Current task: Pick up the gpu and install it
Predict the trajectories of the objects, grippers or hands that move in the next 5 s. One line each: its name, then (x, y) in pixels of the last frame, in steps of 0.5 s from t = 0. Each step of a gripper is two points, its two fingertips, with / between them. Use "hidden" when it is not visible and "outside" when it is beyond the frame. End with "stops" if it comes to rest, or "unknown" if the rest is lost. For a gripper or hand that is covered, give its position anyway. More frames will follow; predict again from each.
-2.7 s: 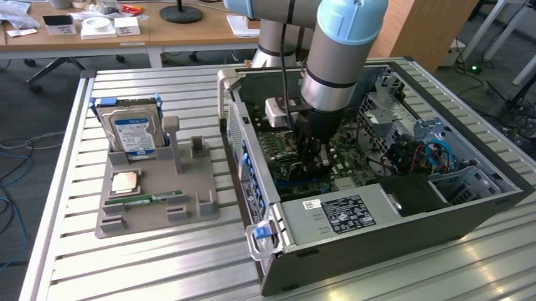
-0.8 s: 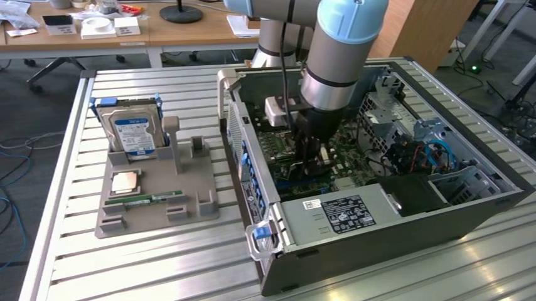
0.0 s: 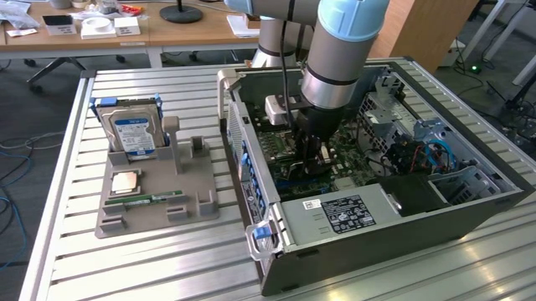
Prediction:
gripper: (298, 160)/(304, 174) (298, 160)/(304, 174) (298, 159)/(304, 173) (299, 157)/(305, 172) (300, 155)/(306, 169) (301, 151)/(307, 165) (303, 146)/(309, 160) (304, 141)/(311, 155) (306, 136)/(313, 150) stops

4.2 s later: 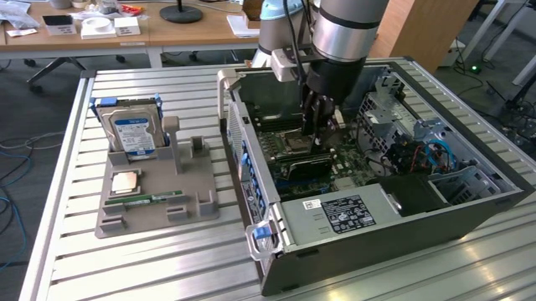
gripper: (306, 134)/(314, 149) (307, 132)/(314, 147) (307, 131)/(314, 146) (307, 131)/(314, 146) (307, 131)/(314, 146) (308, 134)/(313, 144) (310, 137)/(311, 141) stops

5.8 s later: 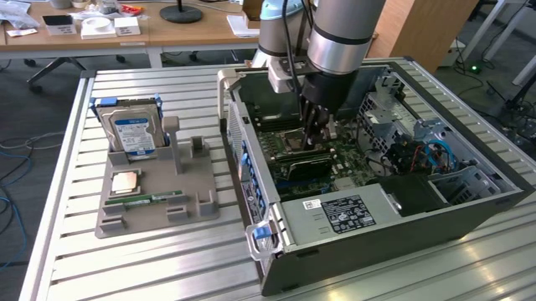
gripper: (306, 147)/(306, 147) (306, 148)/(306, 149) (305, 148)/(305, 148) (305, 151)/(305, 151) (304, 153)/(304, 153) (304, 155)/(304, 155) stops

